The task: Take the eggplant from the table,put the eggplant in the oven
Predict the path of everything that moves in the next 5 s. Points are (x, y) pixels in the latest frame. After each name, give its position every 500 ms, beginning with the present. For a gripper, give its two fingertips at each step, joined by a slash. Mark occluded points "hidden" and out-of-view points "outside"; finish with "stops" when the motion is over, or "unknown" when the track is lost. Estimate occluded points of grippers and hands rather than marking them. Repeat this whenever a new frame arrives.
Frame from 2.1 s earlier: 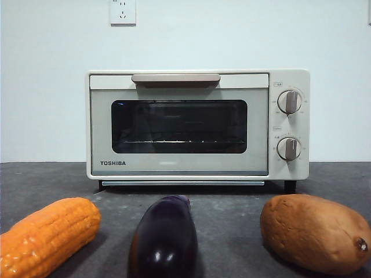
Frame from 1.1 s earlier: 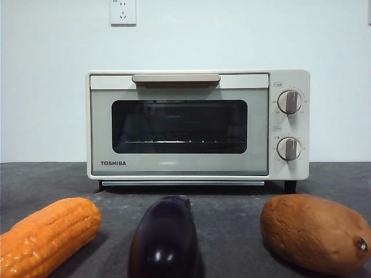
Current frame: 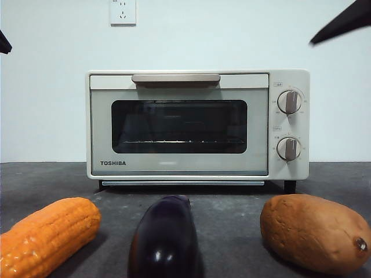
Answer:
purple eggplant: (163, 241) (163, 241) (195, 177) (255, 56) hidden hidden hidden hidden (299, 3) (206, 99) (204, 126)
toaster oven door: (179, 124) (179, 124) (179, 124) (179, 124) (179, 124) (179, 124) (177, 134) (175, 158) (173, 187) stops
left gripper: (8, 53)/(11, 48) (6, 55)/(10, 50) (15, 53)/(19, 49) (34, 46)/(38, 42) (126, 44)/(130, 41) (164, 72)/(168, 69) (162, 99)/(166, 97) (130, 115)/(134, 112) (76, 108)/(80, 105) (22, 134)/(28, 129) (22, 133)/(27, 128)
right gripper: (311, 43)/(370, 67) (181, 149)/(249, 166) (151, 152)/(212, 151) (183, 68)/(224, 46) outside outside outside outside outside (172, 114)/(180, 103) (181, 136)/(186, 122)

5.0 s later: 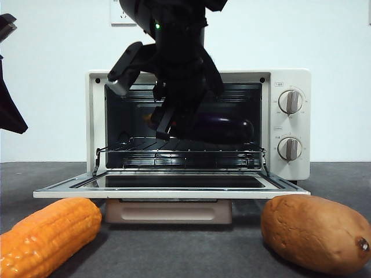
purple eggplant: (205, 127) (200, 133) (200, 133) (200, 133) (200, 132) (200, 128) (198, 124) (196, 127) stops
toaster oven door: (173, 189) (173, 189) (173, 189) (173, 189) (173, 187) (176, 167) (180, 130) (180, 124) stops
left gripper: (22, 133)/(27, 128) (22, 134)/(27, 128) (32, 158)/(36, 153) (39, 211)/(44, 206) (52, 210)/(57, 204) (67, 184)/(71, 180) (89, 123)/(91, 119) (83, 70)/(85, 66) (30, 70)/(33, 66) (7, 106)/(10, 100) (7, 103)/(10, 97)
right gripper: (181, 137)/(187, 123) (172, 144)/(179, 125) (151, 96)/(169, 73) outside outside outside outside (306, 44)/(311, 43) (340, 100)/(337, 95) (352, 112)/(350, 107) (351, 109)/(348, 104)

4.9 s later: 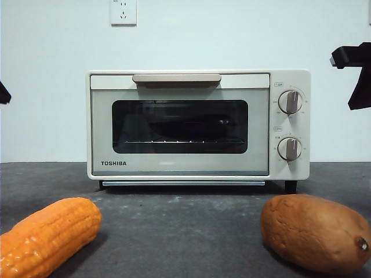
right gripper: (351, 109)/(348, 104) (351, 109)/(348, 104) (351, 109)/(348, 104) (351, 109)/(348, 104) (351, 109)/(348, 104) (354, 95)/(351, 90) outside outside outside outside outside

